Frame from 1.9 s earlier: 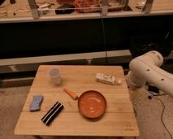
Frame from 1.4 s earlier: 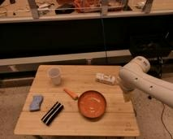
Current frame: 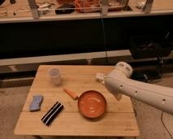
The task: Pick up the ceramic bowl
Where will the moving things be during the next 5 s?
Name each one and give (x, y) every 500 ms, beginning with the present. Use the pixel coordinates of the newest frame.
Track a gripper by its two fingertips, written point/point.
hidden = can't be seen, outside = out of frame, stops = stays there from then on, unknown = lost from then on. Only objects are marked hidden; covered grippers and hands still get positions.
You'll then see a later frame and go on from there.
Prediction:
robot's right gripper: (117, 100)/(102, 86) (116, 100)/(99, 87) (115, 101)/(98, 89) (114, 101)/(97, 91) (113, 101)/(95, 92) (112, 101)/(94, 94) (111, 101)/(92, 95) (110, 101)/(91, 97) (109, 100)/(91, 98) (108, 100)/(90, 98) (108, 99)/(91, 99)

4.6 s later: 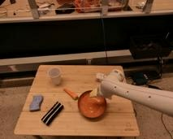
robot's right gripper: (108, 100)/(90, 99) (108, 99)/(90, 100) (108, 99)/(90, 100) (107, 99)/(90, 101) stops

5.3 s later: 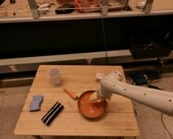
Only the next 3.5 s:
orange ceramic bowl: (92, 105) (92, 105) (92, 105) (90, 105) (88, 104) (87, 102) (87, 101) (86, 99)
orange carrot: (71, 94) (71, 94) (71, 94) (70, 94) (69, 93) (68, 93) stops
robot's right gripper: (107, 101)/(90, 103) (107, 101)/(91, 102) (106, 101)/(92, 102) (105, 101)/(93, 102) (100, 101)/(98, 102) (100, 99)/(99, 100) (100, 96)/(98, 97) (99, 94)/(98, 94)

